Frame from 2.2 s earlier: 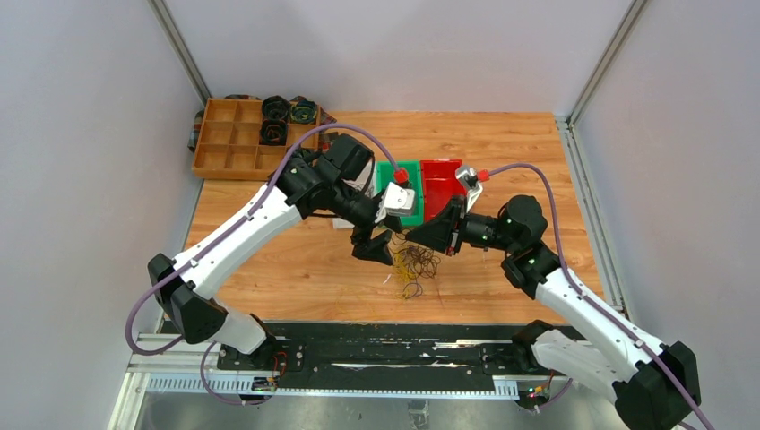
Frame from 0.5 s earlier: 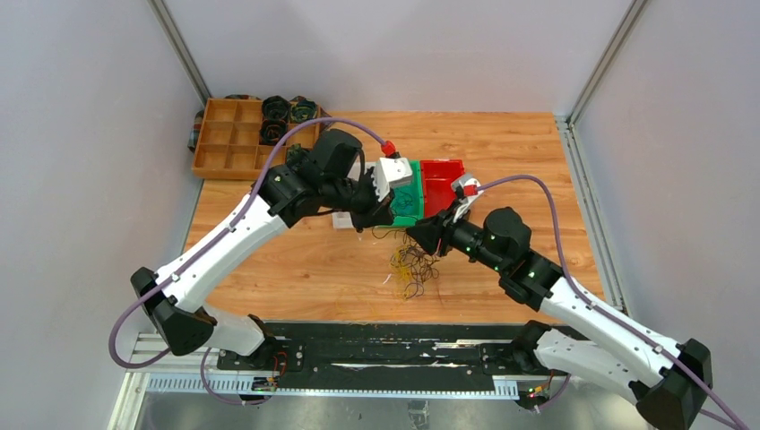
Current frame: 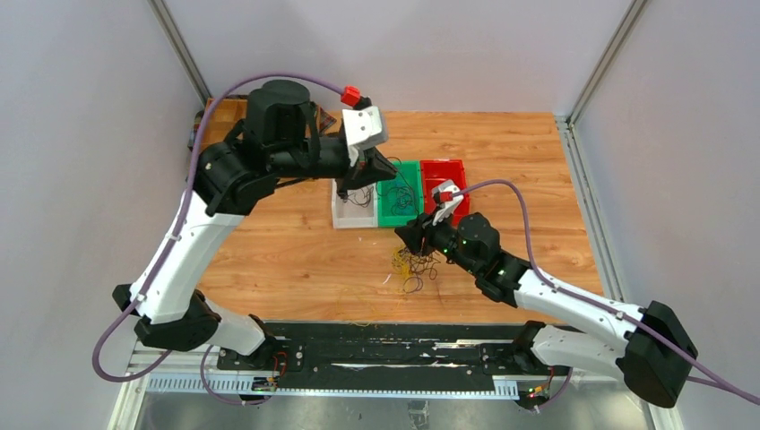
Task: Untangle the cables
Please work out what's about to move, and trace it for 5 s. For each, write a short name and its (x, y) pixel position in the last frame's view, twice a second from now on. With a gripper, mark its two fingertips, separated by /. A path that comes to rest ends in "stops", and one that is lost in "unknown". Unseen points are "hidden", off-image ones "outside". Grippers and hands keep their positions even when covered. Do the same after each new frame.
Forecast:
thin dark brown cable: (404, 226) (381, 179) (352, 120) (269, 17) (300, 45) (360, 127) (352, 132) (349, 148) (355, 170) (356, 187) (357, 195)
thin dark brown cable: (422, 267) (416, 265) (427, 274) (431, 283) (433, 282) stops
robot's left gripper: (397, 174)/(397, 175) (358, 93)/(358, 94) (311, 23)/(311, 23) outside (301, 38)/(301, 38) (321, 73)/(321, 73) (325, 46)/(325, 47) (328, 63)/(329, 63) (337, 112)/(337, 112) (342, 153)/(342, 153) (350, 174)/(350, 175)
robot's right gripper: (396, 228)/(405, 223) (411, 261)/(420, 257) (425, 273)/(431, 271) (432, 273)/(442, 271) (437, 272)/(448, 269) (441, 272)/(452, 270) (442, 272)/(453, 270) (442, 272)/(453, 269) (445, 269)/(456, 266) stops

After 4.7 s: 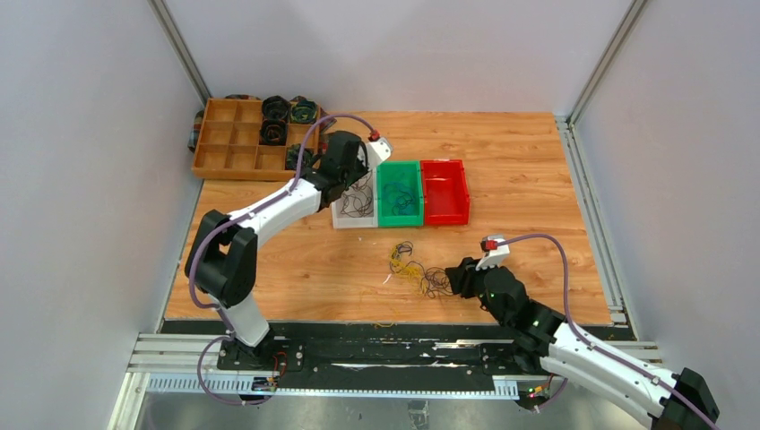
thin dark brown cable: (437, 280) (438, 280) (438, 280) (438, 280) (441, 277) (442, 276) (442, 275) (441, 275) (439, 271) (438, 258) (438, 264)
robot's left gripper: (346, 166)/(346, 166) (350, 184)/(350, 184) (348, 157)/(363, 175) (335, 145)/(358, 173) (336, 154)/(358, 184) (360, 175)/(375, 207) (362, 179)/(376, 212) stops
robot's right gripper: (447, 268)/(458, 266) (449, 266)/(460, 264) (450, 262)/(465, 260) (446, 279)/(460, 278) (456, 281)/(456, 281) (452, 263)/(464, 262) (444, 273)/(449, 272) (447, 259)/(453, 258) (443, 267)/(461, 263) (445, 260)/(445, 260) (453, 245)/(454, 245)

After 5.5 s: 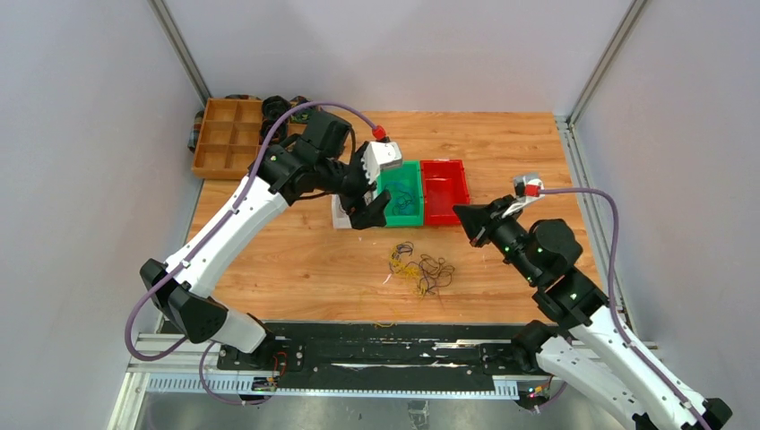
thin dark brown cable: (437, 271) (439, 268) (438, 267) (439, 268) (440, 269) (441, 270) (441, 270) (441, 270) (441, 270) (442, 268) (451, 262)
robot's left gripper: (376, 191)/(387, 223) (400, 206)/(407, 238) (383, 201)/(395, 233) (380, 199)/(389, 234) (380, 198)/(388, 235) (379, 197)/(388, 234) stops
robot's right gripper: (454, 206)/(454, 206) (448, 206)/(458, 203) (438, 249)/(451, 245) (433, 251)/(444, 248) (435, 249)/(445, 246) (427, 250)/(438, 247) (436, 248)/(437, 247) (449, 226)/(454, 225) (430, 257)/(447, 252) (436, 259)/(437, 258) (450, 246)/(451, 246)

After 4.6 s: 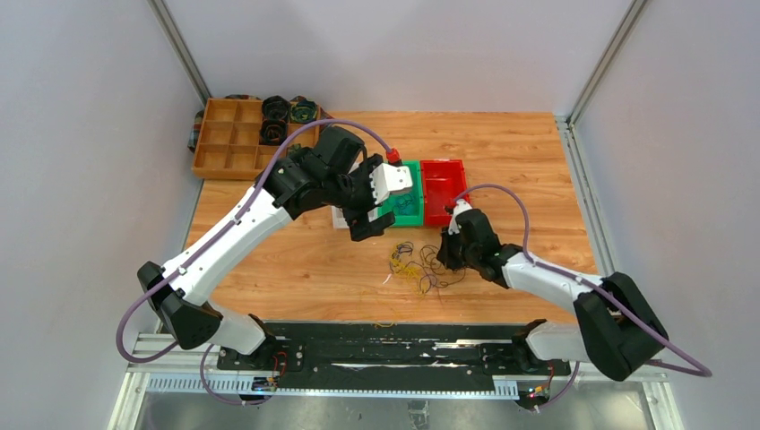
thin dark brown cable: (442, 267) (452, 261) (478, 235) (415, 225) (355, 188) stops
robot's left gripper: (376, 195)/(384, 233) (375, 194)/(383, 233) (383, 192)/(390, 231) (385, 191)/(389, 233) (292, 156)/(321, 184) (265, 154)/(299, 173) (264, 157)/(299, 176) (268, 157)/(302, 176) (279, 159)/(310, 180) (291, 166)/(318, 188) (322, 193)/(342, 218)
robot's right gripper: (438, 256)/(438, 256) (454, 239)/(455, 239) (463, 189)/(463, 189) (406, 195)/(406, 194) (356, 157)/(356, 156) (345, 157)/(346, 157) (345, 173)/(345, 172) (350, 186)/(354, 185) (349, 178)/(362, 172) (397, 217)/(417, 209) (423, 270)/(435, 266)

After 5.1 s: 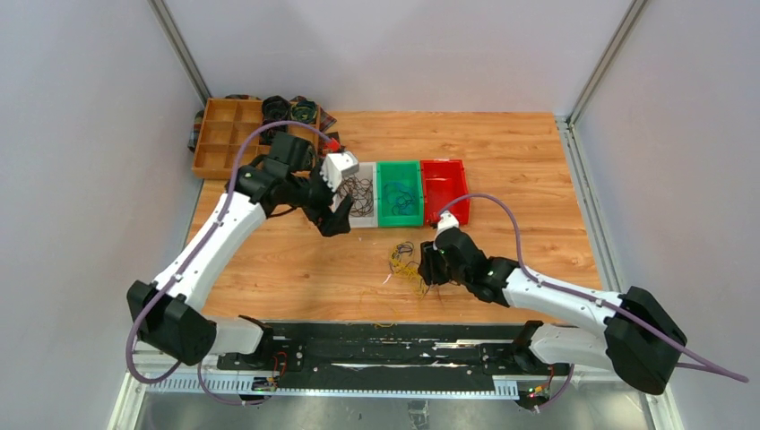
thin yellow cable: (408, 268) (408, 268) (408, 268) (412, 271) (420, 270) (416, 268) (402, 267) (384, 265) (378, 257) (376, 251) (383, 250)
thin blue-purple cable: (413, 266) (413, 266) (413, 266) (415, 265) (421, 262) (416, 261) (402, 262) (387, 263) (379, 256) (375, 249) (381, 244)
robot's left gripper: (333, 204)/(350, 229) (348, 233)/(360, 258) (357, 259)/(365, 289) (367, 271)/(370, 292) (359, 267)/(361, 277) (378, 210)/(380, 244) (386, 228)/(386, 249) (393, 245)/(393, 257) (392, 247)/(392, 247) (392, 236)/(392, 236) (390, 237)/(390, 237)
robot's right gripper: (420, 270)/(430, 266) (419, 277)/(436, 272) (427, 285)/(439, 282) (430, 280)/(430, 280) (436, 262)/(437, 262) (415, 244)/(415, 244) (396, 236)/(396, 236) (393, 235)/(393, 235) (398, 236)/(399, 235) (408, 259)/(421, 246) (376, 248)/(389, 231)

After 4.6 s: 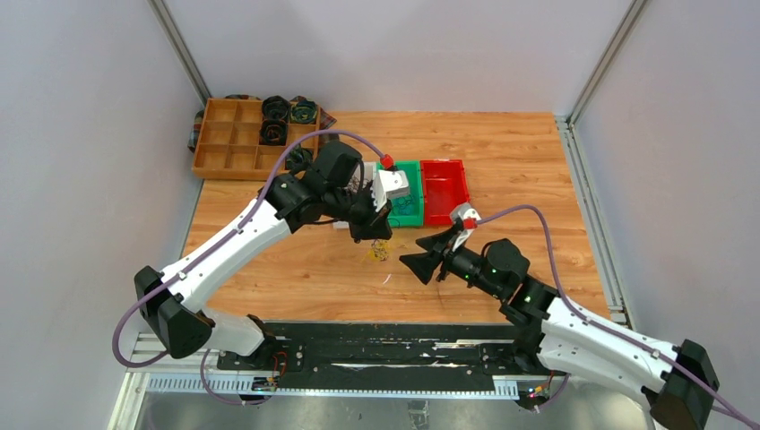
thin yellow cable: (381, 249) (384, 250) (387, 250) (394, 254) (404, 259) (411, 260) (418, 261) (393, 256) (384, 257) (387, 271) (404, 281)
thin blue-purple cable: (379, 247) (382, 243) (385, 238) (384, 226) (375, 206) (345, 172) (315, 137) (331, 162) (345, 191) (340, 196) (342, 205)
robot's left gripper: (391, 237)/(391, 237) (390, 237)/(390, 237) (391, 228)/(391, 228) (379, 186)/(379, 186) (346, 115)/(346, 115) (291, 40)/(291, 40) outside (299, 51)/(300, 51) (301, 63)/(301, 63) (297, 66)/(297, 66) (284, 58)/(284, 58)
robot's right gripper: (401, 256)/(414, 242) (372, 246)/(386, 230) (369, 235)/(373, 231) (392, 260)/(397, 256) (396, 269)/(404, 264) (402, 272)/(408, 269) (413, 269)/(424, 264) (395, 251)/(414, 236) (375, 263)/(392, 248) (394, 306)/(407, 289) (404, 321)/(413, 300)

